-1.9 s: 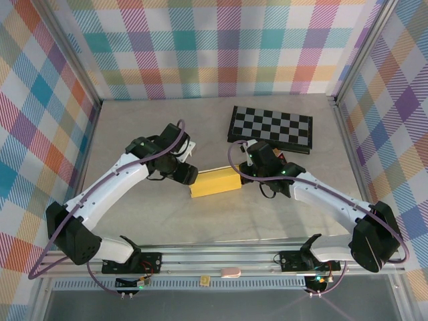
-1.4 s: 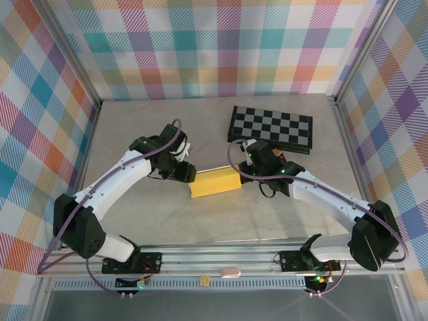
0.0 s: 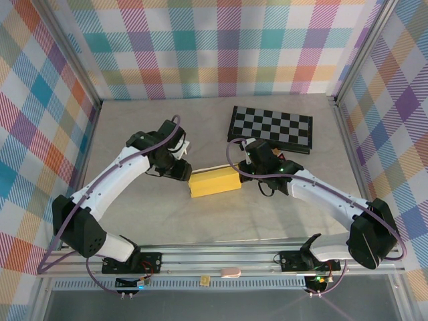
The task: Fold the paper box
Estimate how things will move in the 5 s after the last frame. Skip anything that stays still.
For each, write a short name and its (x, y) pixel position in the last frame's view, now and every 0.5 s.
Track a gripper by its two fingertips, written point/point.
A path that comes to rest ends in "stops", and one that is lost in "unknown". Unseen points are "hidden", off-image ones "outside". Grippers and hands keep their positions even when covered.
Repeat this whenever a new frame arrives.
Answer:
robot's left gripper: (176, 174)/(186, 176) (178, 172)/(186, 175) (182, 173)/(185, 174) (184, 174)/(185, 174) (186, 173)/(186, 173) (188, 173)/(188, 173) (189, 175)/(189, 175) stops

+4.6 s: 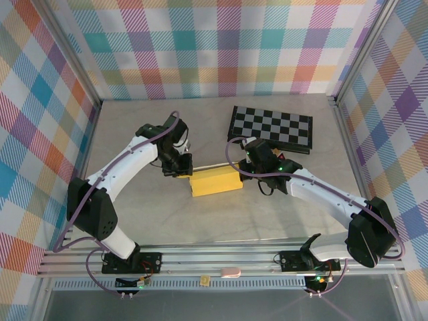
robot's left gripper: (187, 176)/(190, 176) (188, 178)/(192, 177) (190, 180)/(194, 178) (190, 182)/(192, 181) (188, 179)/(195, 177) (188, 175)/(192, 174) (184, 177)/(189, 176) (188, 177)/(189, 177) (188, 182)/(188, 182) (178, 173)/(187, 167) (183, 182)/(184, 166)

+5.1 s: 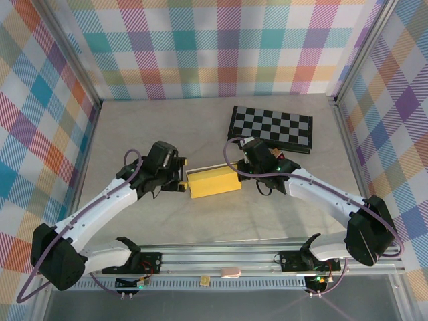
robot's left gripper: (185, 182)/(186, 166) (191, 184)/(191, 170) (191, 185)/(190, 172) (189, 187)/(189, 176) (189, 184)/(189, 178) (189, 186)/(189, 179) (189, 185)/(189, 179) (189, 185)/(189, 179) (189, 185)/(189, 179) (189, 187)/(189, 181) (189, 185)/(189, 183)
robot's right gripper: (241, 166)/(241, 166) (240, 165)/(240, 165) (240, 166)/(240, 166) (239, 166)/(239, 166) (239, 167)/(239, 167) (238, 170)/(240, 170) (239, 163)/(250, 167) (239, 159)/(246, 172) (237, 166)/(240, 174) stops

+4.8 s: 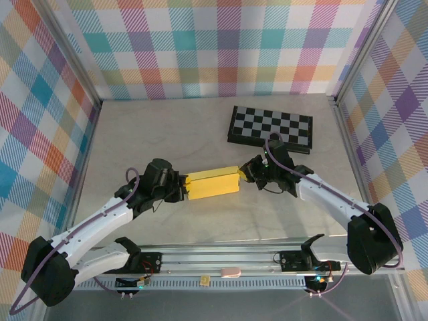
yellow paper box: (213, 183) (213, 184) (214, 184) (213, 182) (211, 173) stops
robot's left gripper: (189, 185)/(189, 183) (190, 184)/(190, 182) (191, 184)/(190, 182) (190, 187)/(190, 181) (170, 197)/(170, 181) (161, 194)/(163, 179) (146, 171)/(162, 153) (116, 178)/(142, 169) (120, 179)/(145, 174) (121, 179)/(145, 172) (134, 164)/(156, 159)
robot's right gripper: (240, 174)/(240, 174) (235, 175)/(241, 186) (214, 164)/(220, 179) (211, 170)/(216, 182) (216, 171)/(219, 179) (220, 170)/(229, 187) (265, 149)/(289, 160) (293, 185)/(319, 187) (288, 169)/(312, 170) (283, 154)/(306, 154) (285, 152)/(307, 153)

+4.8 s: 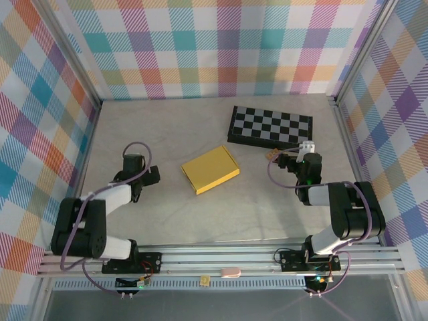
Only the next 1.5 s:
robot's left gripper: (130, 177)/(152, 172) (140, 155)/(161, 153) (136, 172)/(157, 170) (136, 156)/(158, 154)

